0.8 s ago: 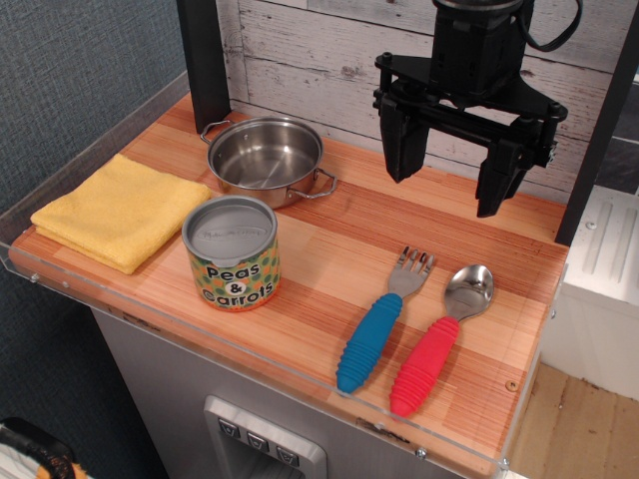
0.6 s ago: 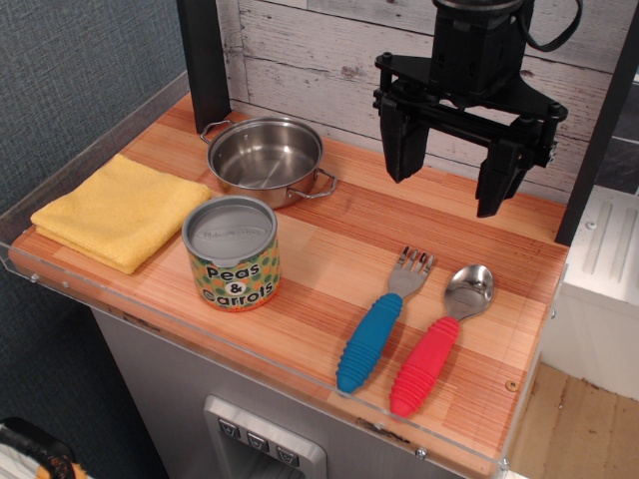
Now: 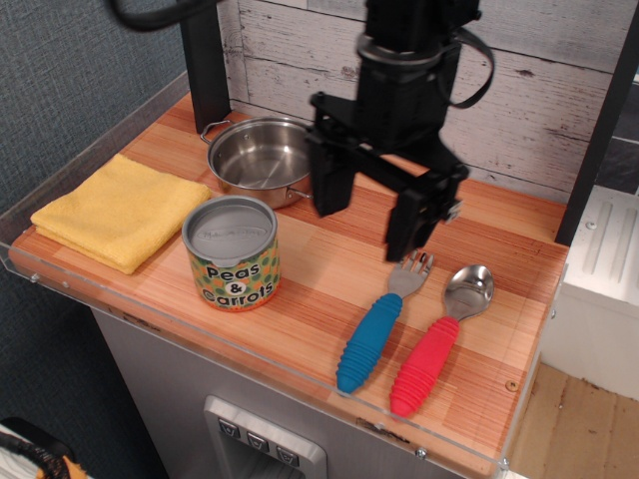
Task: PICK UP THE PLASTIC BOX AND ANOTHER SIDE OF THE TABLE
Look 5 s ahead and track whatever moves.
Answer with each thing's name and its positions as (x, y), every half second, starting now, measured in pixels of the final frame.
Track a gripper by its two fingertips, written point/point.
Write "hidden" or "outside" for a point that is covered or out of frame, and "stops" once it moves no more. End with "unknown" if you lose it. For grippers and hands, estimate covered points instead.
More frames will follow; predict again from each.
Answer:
peas and carrots can: (233, 253) (233, 253) (236, 253) (238, 253) (241, 252) (262, 247) (287, 238) (313, 229) (339, 221) (361, 211) (386, 201)
black robot gripper: (326, 214)/(396, 260) (218, 255)/(275, 315) (202, 249)/(246, 305) (185, 243)/(217, 296) (169, 237)/(189, 287) (191, 232)/(214, 281) (216, 224)/(244, 269) (244, 218)/(275, 262) (272, 215)/(303, 257) (295, 205)/(328, 246) (321, 193)/(355, 234)

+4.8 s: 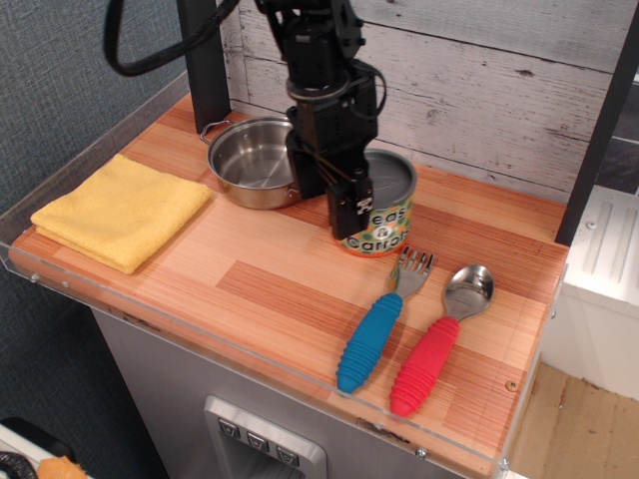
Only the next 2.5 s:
peas and carrots can: (372, 204) (407, 196) (441, 189) stops
black robot gripper: (308, 197)/(341, 237) (341, 188)/(376, 229) (375, 179)/(411, 220) (358, 178)/(399, 215) (312, 166)/(365, 194) (246, 152)/(312, 162)

